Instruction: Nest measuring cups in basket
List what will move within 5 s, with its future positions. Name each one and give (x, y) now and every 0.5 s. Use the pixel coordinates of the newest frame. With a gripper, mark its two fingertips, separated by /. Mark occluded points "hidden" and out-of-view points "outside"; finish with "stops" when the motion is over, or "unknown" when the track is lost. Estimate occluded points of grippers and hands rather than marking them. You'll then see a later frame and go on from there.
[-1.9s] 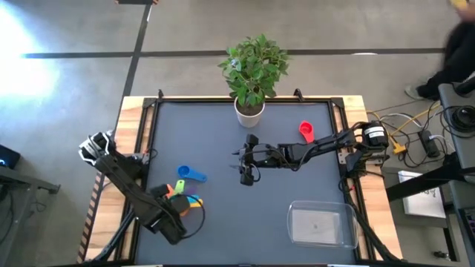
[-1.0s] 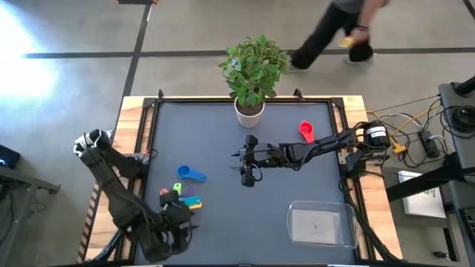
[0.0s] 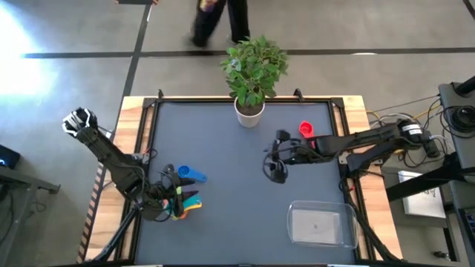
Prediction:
red measuring cup: (307, 133) (307, 133) (307, 133) (307, 133) (307, 133) (303, 136) (279, 147) (252, 167) (227, 186) (219, 191) (219, 193)
robot's left gripper: (195, 183)/(198, 191) (198, 185)/(201, 194) (201, 178)/(204, 187) (195, 164)/(199, 171) (195, 165)/(199, 173) (197, 168)/(201, 175) (197, 168)/(201, 176) (199, 164)/(202, 173) (202, 167)/(205, 179) (206, 177)/(207, 189) (210, 179)/(210, 189)
robot's right gripper: (262, 163)/(263, 152) (283, 145)/(288, 137) (292, 137)/(298, 129) (294, 131)/(300, 124) (300, 135)/(306, 128) (301, 133)/(301, 133) (275, 148)/(275, 148) (247, 172)/(247, 172) (224, 192)/(224, 192) (217, 197)/(217, 197) (219, 197)/(219, 197)

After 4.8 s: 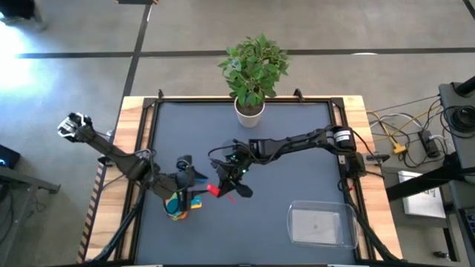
red measuring cup: (218, 191) (220, 195) (221, 198) (214, 198) (209, 199) (212, 201) (215, 203) stops
robot's left gripper: (208, 179)/(208, 190) (214, 185)/(213, 195) (213, 194)/(213, 195) (211, 195)/(211, 196) (202, 188)/(202, 188) (194, 189)/(194, 189) (188, 191)/(188, 191) (193, 196)/(193, 196) (210, 190)/(210, 190) (214, 192)/(215, 199) (210, 192)/(211, 198)
robot's right gripper: (217, 197)/(217, 197) (219, 198)/(219, 198) (220, 199)/(220, 199) (220, 198)/(219, 197) (223, 189)/(220, 183) (228, 189)/(224, 182) (233, 190)/(229, 183) (236, 193)/(232, 186) (251, 181)/(248, 173) (254, 178)/(251, 170) (254, 178)/(251, 170)

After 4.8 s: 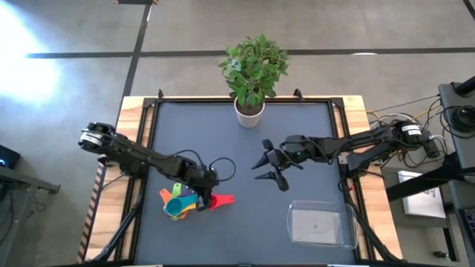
red measuring cup: (217, 201) (217, 201) (217, 201) (217, 200) (218, 195) (205, 196) (189, 197) (183, 199) (183, 203) stops
robot's left gripper: (211, 192)/(212, 199) (210, 191)/(211, 197) (210, 190)/(211, 195) (211, 192)/(212, 197) (211, 192)/(211, 192) (193, 187)/(193, 187) (175, 197)/(175, 197) (174, 200)/(174, 200) (174, 203)/(176, 207) (170, 196)/(174, 204) (175, 170)/(180, 177)

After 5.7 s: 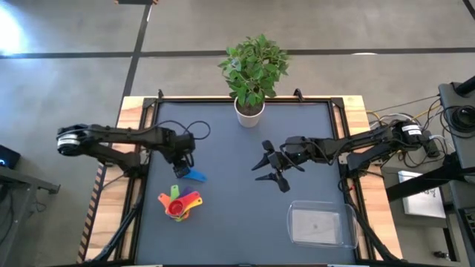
blue measuring cup: (191, 174) (190, 173) (189, 171) (186, 186) (183, 200) (181, 207) (178, 203) stops
robot's left gripper: (180, 161)/(184, 168) (179, 164)/(182, 169) (177, 171)/(177, 172) (168, 195)/(168, 195) (173, 211)/(173, 211) (170, 213)/(171, 213) (165, 215)/(172, 216) (158, 205)/(166, 209) (152, 209)/(158, 212) (150, 215)/(153, 217) (155, 206)/(155, 206)
robot's right gripper: (255, 179)/(252, 171) (255, 180)/(252, 171) (255, 180)/(252, 172) (255, 180)/(252, 171) (255, 180)/(252, 171) (255, 180)/(252, 172) (255, 180)/(252, 172) (253, 179)/(250, 170) (243, 183)/(240, 174) (227, 196)/(226, 195) (221, 199)/(221, 199)

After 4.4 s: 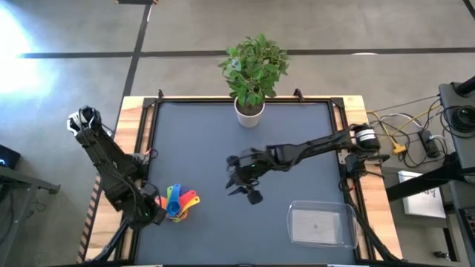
red measuring cup: (180, 203) (180, 203) (185, 206) (190, 208) (196, 211) stops
blue measuring cup: (174, 202) (174, 202) (180, 203) (186, 205) (193, 205) (199, 207) stops
yellow measuring cup: (182, 207) (182, 207) (186, 210) (190, 213) (195, 215) (201, 215) stops
purple measuring cup: (177, 204) (177, 204) (182, 206) (187, 207) (193, 209) (199, 211) (200, 211) (199, 212) hidden hidden hidden
green measuring cup: (174, 205) (174, 205) (180, 207) (185, 208) (192, 209) (198, 210) stops
orange measuring cup: (173, 208) (173, 208) (178, 208) (184, 208) (190, 209) (194, 212) (195, 213) (195, 217) (196, 217) stops
robot's left gripper: (149, 215)/(152, 217) (153, 208)/(153, 208) (166, 200)/(166, 200) (178, 202)/(178, 202) (181, 205)/(181, 205) (188, 209)/(188, 210) (190, 213)/(190, 213) (179, 219)/(179, 219) (181, 210)/(181, 210) (189, 201)/(189, 201) (198, 197)/(198, 197)
robot's right gripper: (229, 195)/(226, 190) (221, 198)/(221, 198) (215, 207)/(215, 207) (208, 221)/(208, 221) (203, 225)/(203, 225) (211, 228)/(211, 228) (215, 215)/(215, 215) (221, 210)/(221, 210) (215, 200)/(215, 200) (209, 200)/(209, 200) (208, 200)/(208, 200)

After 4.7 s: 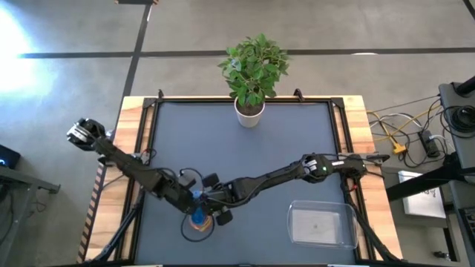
robot's left gripper: (193, 198)/(193, 198) (195, 198)/(195, 198) (193, 189)/(193, 189) (185, 188)/(185, 188) (196, 194)/(196, 194) (204, 198)/(204, 198) (196, 184)/(196, 184) (194, 177)/(195, 177) (195, 178)/(195, 179) (196, 179)/(196, 179) (196, 185)/(196, 185)
robot's right gripper: (208, 200)/(208, 200) (212, 199)/(212, 199) (217, 203)/(216, 202) (215, 199)/(209, 192) (215, 200)/(208, 192) (215, 200)/(208, 192) (211, 209)/(203, 196) (209, 210)/(199, 196) (208, 208)/(199, 194) (210, 210)/(200, 196) (210, 206)/(200, 192)

